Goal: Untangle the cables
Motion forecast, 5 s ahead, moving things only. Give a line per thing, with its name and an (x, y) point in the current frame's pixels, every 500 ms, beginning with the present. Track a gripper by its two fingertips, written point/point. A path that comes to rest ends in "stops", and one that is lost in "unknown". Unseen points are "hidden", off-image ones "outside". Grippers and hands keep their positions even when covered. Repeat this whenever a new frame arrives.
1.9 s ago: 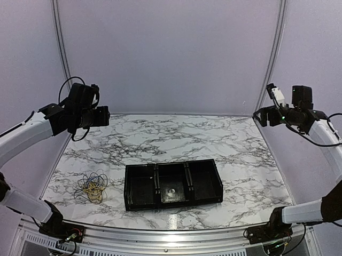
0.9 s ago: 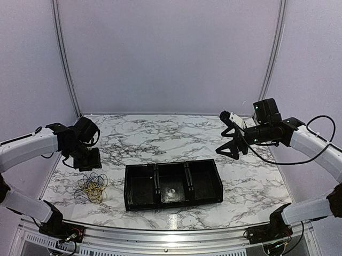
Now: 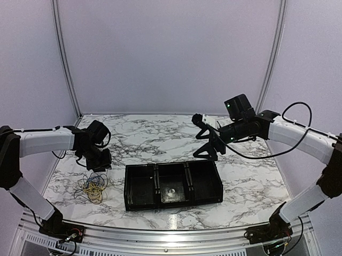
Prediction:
yellow cable: (94, 190) (95, 187) (97, 179) (97, 179) (97, 179) (97, 178) (97, 174) (92, 142) (112, 91) (154, 88) (180, 107)
yellow cable: (95, 192) (95, 190) (98, 181) (98, 181) (98, 181) (98, 181) (98, 181) (101, 177) (103, 176) stops
yellow cable with black band: (94, 192) (95, 190) (98, 182) (98, 182) (98, 182) (98, 182) (98, 182) (102, 178) (104, 176) stops
blue cable: (90, 185) (91, 182) (96, 175) (96, 175) (96, 175) (96, 175) (95, 175) (95, 177) (95, 178) stops
black cable: (92, 186) (94, 185) (97, 182) stops
robot's left gripper: (105, 170)/(111, 168) (104, 162)/(104, 162) (94, 151)/(94, 151) (92, 150)/(92, 150) (89, 152)/(93, 147) (78, 172)/(86, 161) (91, 174)/(100, 166) (94, 179)/(99, 176) (93, 182)/(97, 179) (84, 166)/(94, 158) (82, 141)/(95, 134)
robot's right gripper: (193, 156)/(196, 138) (144, 153)/(148, 140) (109, 160)/(116, 148) (97, 170)/(103, 160) (97, 157)/(97, 157) (97, 155)/(97, 155) (94, 151)/(95, 151) (84, 93)/(84, 93) (125, 1)/(125, 1) (166, 53)/(167, 53) (195, 79)/(195, 79)

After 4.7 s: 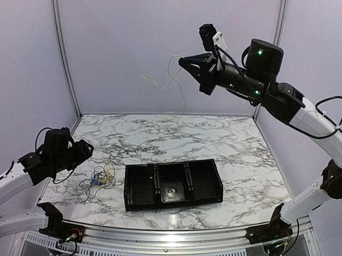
yellow cable: (170, 92) (187, 118) (198, 136) (196, 143) (199, 139) (204, 157) (206, 172) (205, 181) (203, 186) (203, 186) (203, 183)
robot's left gripper: (82, 155)/(93, 147) (84, 139)/(97, 132) (88, 141)/(101, 135) (90, 142)/(104, 136) (90, 142)/(104, 137) (91, 143)/(105, 137) (92, 145)/(105, 139) (92, 147)/(106, 141) (90, 152)/(104, 146) (90, 157)/(103, 151) (92, 154)/(105, 149)
robot's right gripper: (181, 61)/(181, 61) (205, 92)/(205, 92) (208, 112)/(208, 112) (212, 122)/(212, 122) (213, 102)/(213, 102) (213, 130)/(213, 130) (217, 151)/(217, 151) (209, 165)/(209, 165) (204, 176)/(204, 176) (202, 178)/(202, 178) (205, 171)/(206, 158)

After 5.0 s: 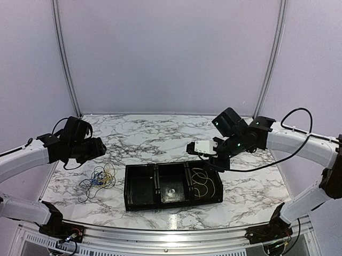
yellow cable: (106, 177) (106, 177) (105, 170) (105, 164) (102, 158) (98, 158) (97, 152) (92, 137) (81, 108) (101, 38) (166, 87)
yellow cable with black band: (106, 176) (106, 176) (108, 173) (109, 170) (110, 168) (111, 172) (114, 177) stops
blue cable: (96, 180) (96, 180) (98, 175) (100, 171) (99, 167) (98, 171) (102, 178) (101, 171) (100, 176) stops
black cable: (98, 182) (98, 182) (100, 179) (102, 177) (103, 175) (106, 177) stops
robot's left gripper: (92, 154)/(106, 149) (95, 158)/(105, 154) (104, 159)/(106, 159) (98, 143)/(98, 143) (87, 128)/(87, 128) (83, 124)/(83, 124) (69, 140)/(79, 134) (85, 156)/(94, 150) (94, 171)/(100, 167) (89, 176)/(98, 171) (82, 157)/(94, 151)
robot's right gripper: (204, 169)/(205, 156) (196, 155)/(198, 143) (193, 159)/(195, 147) (179, 150)/(181, 139) (115, 148)/(118, 136) (91, 154)/(95, 147) (89, 136)/(89, 135) (82, 106)/(82, 105) (76, 78)/(76, 78) outside (186, 81)/(186, 81)

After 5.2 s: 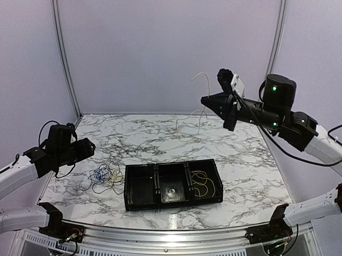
yellow cable: (195, 112) (206, 153) (204, 177) (202, 173) (199, 168) (202, 179) (204, 184) (205, 186) stops
robot's left gripper: (82, 152)/(94, 146) (86, 154)/(100, 149) (87, 156)/(100, 151) (86, 160)/(99, 154) (85, 162)/(98, 156) (85, 163)/(99, 157) (85, 163)/(99, 158) (84, 159)/(98, 153) (87, 166)/(98, 163) (91, 167)/(98, 165) (99, 166)/(99, 166)
robot's right gripper: (202, 100)/(202, 100) (216, 151)/(216, 150) (208, 171)/(208, 171) (199, 161)/(199, 161) (196, 160)/(196, 160) (204, 176)/(204, 176) (205, 176)/(206, 174) (205, 169)/(209, 162) (180, 151)/(184, 142) (176, 162)/(179, 152) (177, 162)/(181, 152)

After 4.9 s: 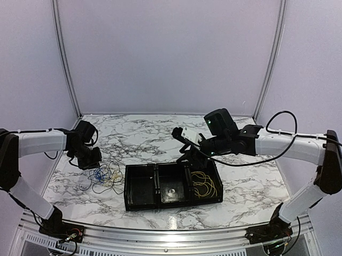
yellow cable with black band: (114, 176) (110, 169) (110, 168) (100, 156) (79, 131) (72, 108) (83, 140) (89, 148) (93, 151) (88, 135) (73, 97)
blue cable: (98, 177) (100, 163) (100, 164) (92, 160) (76, 152) (79, 137) (86, 165) (93, 172) (98, 171) (99, 174) (95, 180)
black cable: (106, 179) (106, 174) (108, 171) (104, 169) (98, 166) (94, 161) (98, 176) (100, 177) (102, 176) (102, 176) (100, 177)
robot's left gripper: (99, 166)/(99, 166) (94, 146)/(94, 146) (90, 145)/(90, 145) (90, 149)/(90, 149) (63, 100)/(63, 100) (43, 67)/(43, 67) (69, 113)/(69, 113) (76, 121)/(76, 121) (76, 137)/(84, 136) (84, 143)/(91, 139) (86, 161)/(94, 157)
robot's right gripper: (177, 162)/(181, 152) (157, 156)/(159, 145) (106, 143)/(110, 131) (96, 154)/(98, 146) (97, 164)/(98, 160) (98, 166)/(100, 161) (89, 124)/(95, 113) (88, 138)/(91, 130) (88, 131)/(88, 131) (80, 123)/(80, 123) (65, 77)/(65, 77)

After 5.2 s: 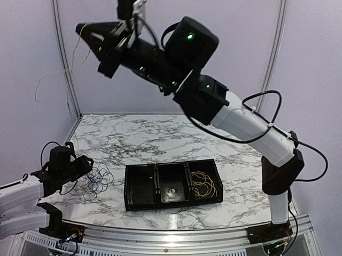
yellow cable with black band: (68, 83) (132, 56) (163, 77) (188, 106) (199, 129) (203, 151) (207, 165) (211, 176) (207, 182) (206, 181) (207, 178)
robot's left gripper: (85, 165)/(92, 161) (78, 172)/(86, 166) (74, 163)/(82, 156) (62, 156)/(72, 147) (59, 153)/(70, 144) (59, 154)/(69, 145) (60, 156)/(71, 148) (60, 156)/(71, 148) (59, 162)/(69, 152) stops
robot's right gripper: (79, 28)/(79, 28) outside outside (190, 53)/(190, 53) (205, 86)/(205, 86) (204, 107)/(204, 107) (209, 139)/(209, 139) (208, 154)/(208, 154) (201, 174)/(201, 174) (196, 175)/(196, 175) (204, 166)/(205, 156)

